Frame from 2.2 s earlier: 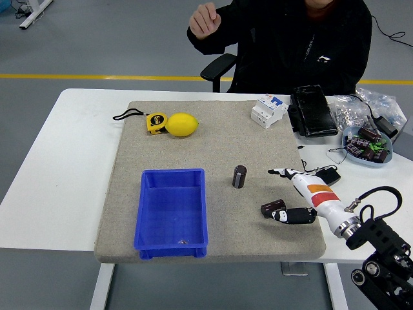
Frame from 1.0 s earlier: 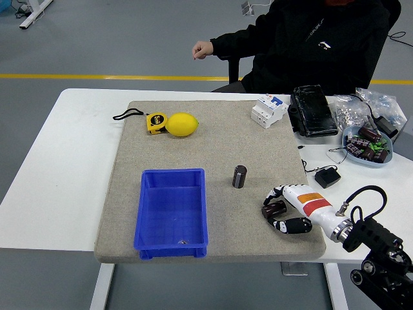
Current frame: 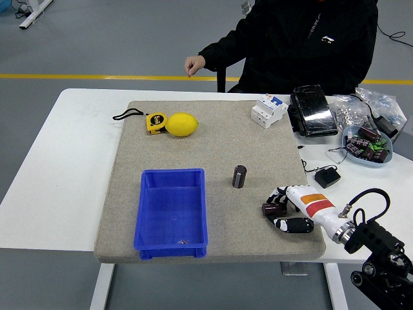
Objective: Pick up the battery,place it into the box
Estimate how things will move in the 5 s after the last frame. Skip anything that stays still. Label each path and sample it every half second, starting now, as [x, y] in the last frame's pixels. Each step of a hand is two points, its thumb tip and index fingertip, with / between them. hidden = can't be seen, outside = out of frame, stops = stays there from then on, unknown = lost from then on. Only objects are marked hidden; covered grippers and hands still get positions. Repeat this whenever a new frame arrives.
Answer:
dark brown cylindrical battery: [274, 209] [266, 201] [210, 196] [169, 211] [161, 226] [164, 236] [162, 235] stops
white and black robot hand: [268, 217]/[267, 203] [259, 209]/[258, 194] [204, 205]/[201, 189] [164, 221]/[152, 191] [170, 209]/[156, 164] [198, 179]/[189, 125] [244, 178]/[234, 144] [241, 182]/[235, 157] [240, 184]/[236, 165] [241, 185]/[236, 167] [240, 185]/[235, 169]
human hand: [190, 73]/[188, 77] [192, 81]/[190, 85] [198, 88]/[193, 91] [201, 89]/[194, 92] [199, 84]/[194, 88] [198, 78]/[194, 84] [198, 79]/[194, 85] [199, 80]/[194, 86] stops

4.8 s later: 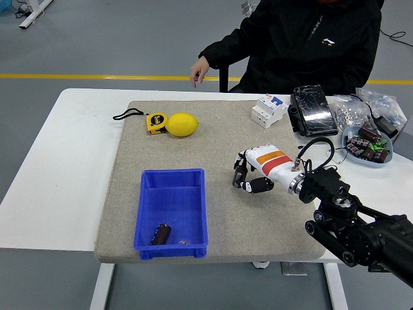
dark cylindrical battery with grey stripe: [239, 177] [242, 179] [249, 187] [250, 194] [250, 194] [250, 194] [250, 194] [251, 195] [249, 192] [221, 182] [178, 188]
white and black robot hand: [240, 185]/[235, 168] [239, 185]/[236, 171] [240, 185]/[239, 176] [246, 191]/[240, 177] [246, 205]/[234, 174] [259, 205]/[241, 177] [261, 207]/[242, 180] [260, 210]/[241, 183] [257, 206]/[241, 179] [228, 198]/[214, 168] [185, 205]/[170, 173]

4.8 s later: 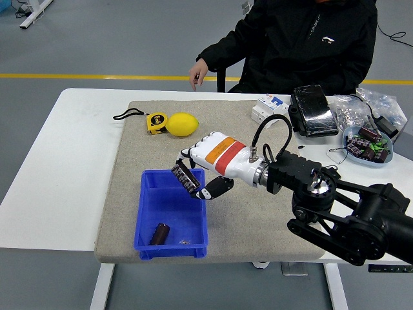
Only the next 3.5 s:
dark brown cylindrical battery: [159, 235] [159, 235] [159, 235] [159, 235] [159, 235] [159, 235] [162, 229] [164, 223]
dark cylindrical battery with grey stripe: [186, 177] [167, 205] [176, 222] [176, 222] [176, 222] [177, 223] [179, 219] [181, 215]
white and black robot hand: [192, 195]/[178, 162] [176, 221]/[157, 190] [181, 214]/[152, 169] [232, 172]/[234, 125] [255, 191]/[259, 158] [272, 187]/[285, 158] [305, 165]/[294, 154] [332, 148]/[301, 151]
human hand: [200, 84]/[194, 91] [199, 77]/[194, 83] [199, 77]/[194, 83] [193, 74]/[187, 78] [204, 55]/[191, 62] [193, 212]/[181, 230] [192, 213]/[177, 227] [191, 213]/[175, 225]

